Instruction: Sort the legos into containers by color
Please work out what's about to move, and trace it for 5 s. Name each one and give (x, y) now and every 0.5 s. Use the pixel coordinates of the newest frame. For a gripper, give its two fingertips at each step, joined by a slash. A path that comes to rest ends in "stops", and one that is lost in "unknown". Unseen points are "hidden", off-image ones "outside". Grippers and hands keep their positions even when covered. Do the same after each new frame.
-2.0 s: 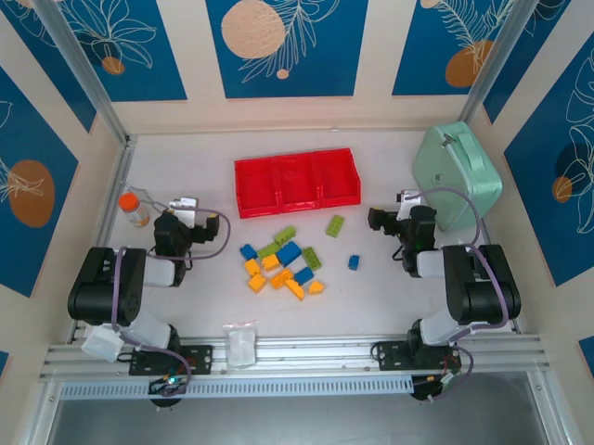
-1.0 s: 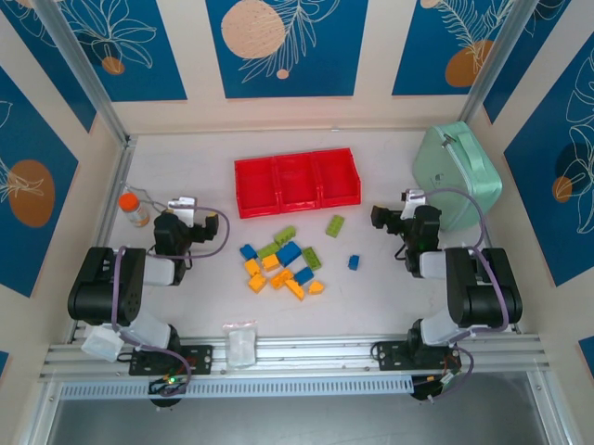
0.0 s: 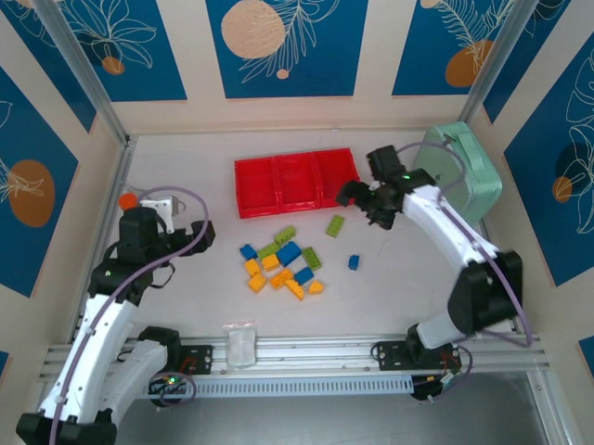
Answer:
green lego brick: (335, 225) (335, 225) (335, 225) (336, 223) (337, 219) hidden (335, 181) (331, 187) stops
robot's left gripper: (176, 230)/(208, 226) (190, 251)/(219, 251) stops
robot's right gripper: (344, 204)/(374, 219) (324, 214)/(351, 222) (325, 220)/(349, 226) (331, 227)/(346, 231) (334, 222)/(343, 223) (337, 174)/(345, 173) (324, 175)/(341, 171) (320, 186)/(343, 180) (307, 251)/(333, 241) (301, 268)/(329, 254) (304, 263)/(328, 253)

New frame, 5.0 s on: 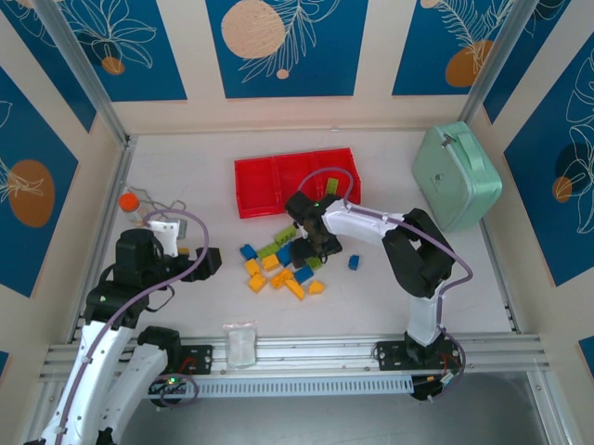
green lego brick: (312, 259) (315, 259) (321, 257) (330, 210) (336, 168) (331, 170) (323, 172) stops
small blue lego brick: (354, 262) (354, 262) (354, 262) (354, 262) (354, 262) (354, 262) (354, 262) (354, 262) (352, 263) (349, 263) (330, 235)
robot's left gripper: (190, 251)/(219, 252) (190, 251)/(219, 252) (190, 251)/(219, 251) (190, 251)/(219, 252) (191, 251)/(220, 252) (191, 251)/(220, 252) (192, 252)/(221, 252) (198, 252)/(226, 253) (218, 257)/(243, 265) stops
robot's right gripper: (304, 263)/(328, 253) (311, 259)/(331, 253) (317, 255)/(326, 252) (326, 203)/(335, 201) (330, 164)/(338, 162) (323, 165)/(340, 161) (325, 177)/(356, 175) (336, 249)/(368, 256) (337, 255)/(361, 262) (346, 262)/(355, 264) (329, 232)/(336, 233)

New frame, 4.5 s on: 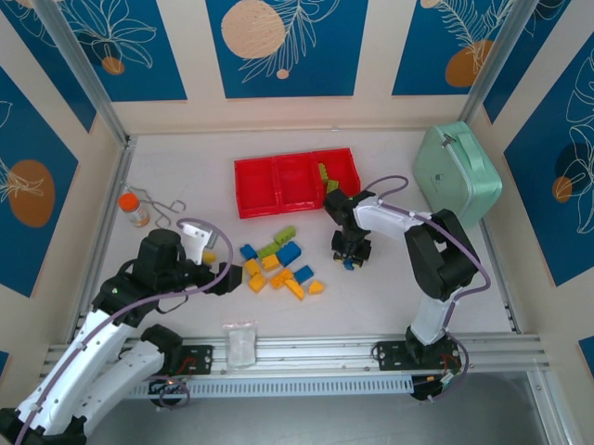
small blue lego brick: (349, 263) (330, 235) (311, 206) (292, 178) hidden hidden hidden hidden hidden (292, 178) (292, 178)
green lego brick: (285, 235) (285, 235) (285, 235) (285, 235) (285, 235) (285, 235) (285, 235) (282, 236) (280, 214) (323, 174) (337, 170)
robot's right gripper: (346, 262)/(355, 264) (330, 233)/(337, 234) (300, 175)/(307, 175) (293, 166)/(306, 167) (291, 191)/(320, 196) (281, 224)/(304, 229) (284, 229)/(302, 233) (286, 230)/(292, 232) (284, 206)/(290, 207) (334, 144)/(340, 143) (335, 164)/(340, 162)

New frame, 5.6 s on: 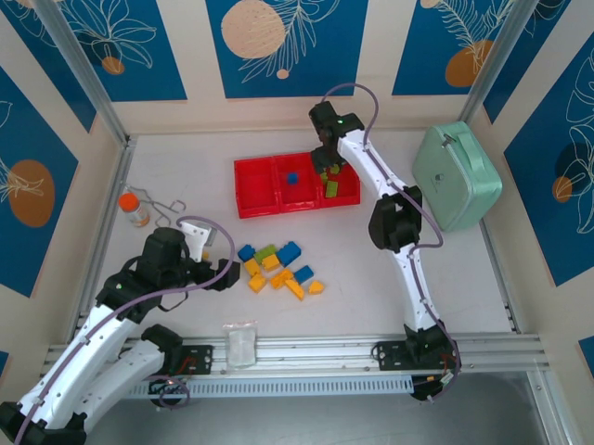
square blue lego brick: (292, 250) (292, 250) (292, 250) (292, 250) (293, 250) (293, 250) hidden hidden (294, 183) (301, 193) (301, 193)
robot's right gripper: (326, 168)/(353, 158) (304, 214)/(337, 224) (286, 232)/(314, 245) (290, 241)/(309, 258) (290, 243)/(305, 259) (298, 243)/(307, 252) (299, 151)/(311, 157) (285, 156)/(296, 160) (286, 183)/(299, 186) (281, 165)/(303, 172) (282, 188)/(311, 190)

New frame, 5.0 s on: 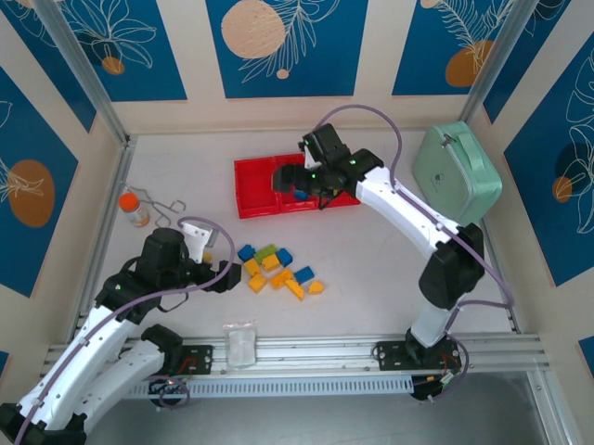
small orange lego brick: (316, 287) (316, 287) (316, 287) (315, 287) (312, 271) (305, 231) (292, 195) (252, 180) (255, 200) stops
long orange lego brick: (294, 289) (294, 289) (290, 291) (277, 297) (262, 304) stops
robot's right gripper: (281, 185)/(310, 187) (305, 266)/(339, 273) (309, 286)/(335, 295) (306, 283)/(326, 290) (312, 285)/(325, 290) (311, 267)/(321, 270) (290, 183)/(299, 186) (253, 177)/(261, 180) (246, 172)/(266, 180) (251, 169)/(275, 172) (296, 243)/(325, 234)

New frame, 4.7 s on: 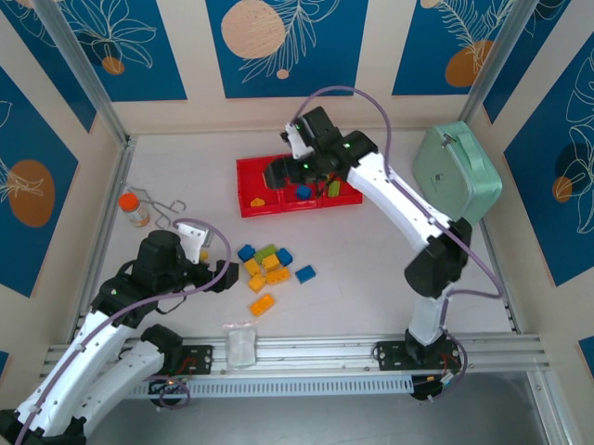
long blue lego brick: (305, 273) (305, 273) (305, 273) (307, 273) (313, 270) (295, 185) (293, 183) stops
robot's left gripper: (209, 256)/(238, 265) (212, 257)/(241, 267) (211, 257)/(240, 266) (211, 257)/(240, 266) (212, 257)/(240, 267) (211, 257)/(239, 266) (210, 256)/(239, 266) (210, 256)/(239, 266) (210, 259)/(240, 267) (225, 255)/(255, 261) (232, 245)/(256, 257)
robot's right gripper: (272, 181)/(299, 175) (299, 267)/(329, 256) (296, 287)/(322, 271) (300, 281)/(317, 269) (308, 264)/(321, 258) (298, 192)/(311, 193) (286, 179)/(298, 183) (277, 173)/(304, 184) (283, 193)/(313, 199) (331, 214)/(360, 223) (337, 216)/(366, 226)

